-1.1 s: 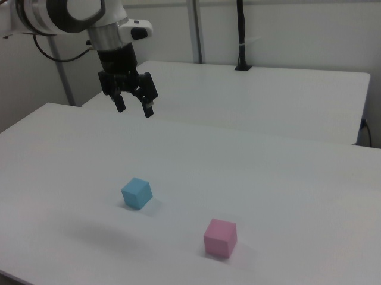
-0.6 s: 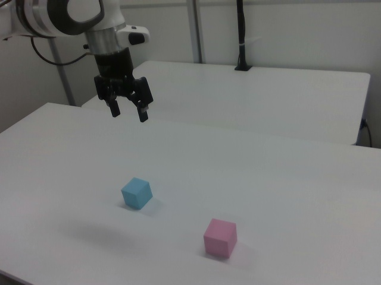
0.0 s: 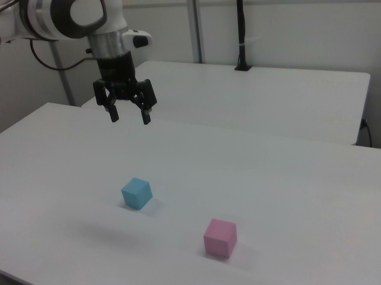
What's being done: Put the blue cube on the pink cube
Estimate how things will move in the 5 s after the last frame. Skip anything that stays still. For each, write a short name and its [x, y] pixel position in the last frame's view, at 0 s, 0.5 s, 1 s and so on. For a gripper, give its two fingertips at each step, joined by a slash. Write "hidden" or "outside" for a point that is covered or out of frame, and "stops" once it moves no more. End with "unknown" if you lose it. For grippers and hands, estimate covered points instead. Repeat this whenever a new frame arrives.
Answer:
blue cube: [137, 193] [137, 193] [137, 193] [137, 191] [137, 187] [137, 183] [154, 184] [177, 187] [200, 189] [213, 209] [217, 215]
gripper: [147, 123]/[118, 121] [149, 152]/[118, 149] [161, 182]/[135, 174] [149, 184]/[127, 175] [145, 191]/[124, 183] [144, 192]/[131, 188] [152, 166]/[140, 162] [176, 163]/[158, 159] [212, 189]/[192, 185] [225, 212]/[206, 207] [234, 220]/[214, 214]

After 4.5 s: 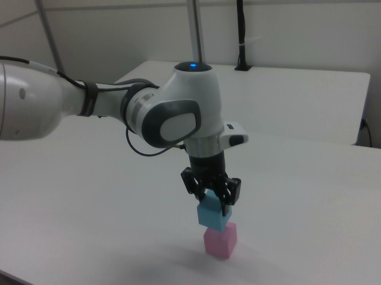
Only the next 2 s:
blue cube: [214, 211] [217, 216] [219, 220] stops
gripper: [226, 213]/[207, 208] [234, 220]/[213, 214] [239, 217]/[208, 208] [217, 176]/[187, 165] [158, 126]/[135, 111]

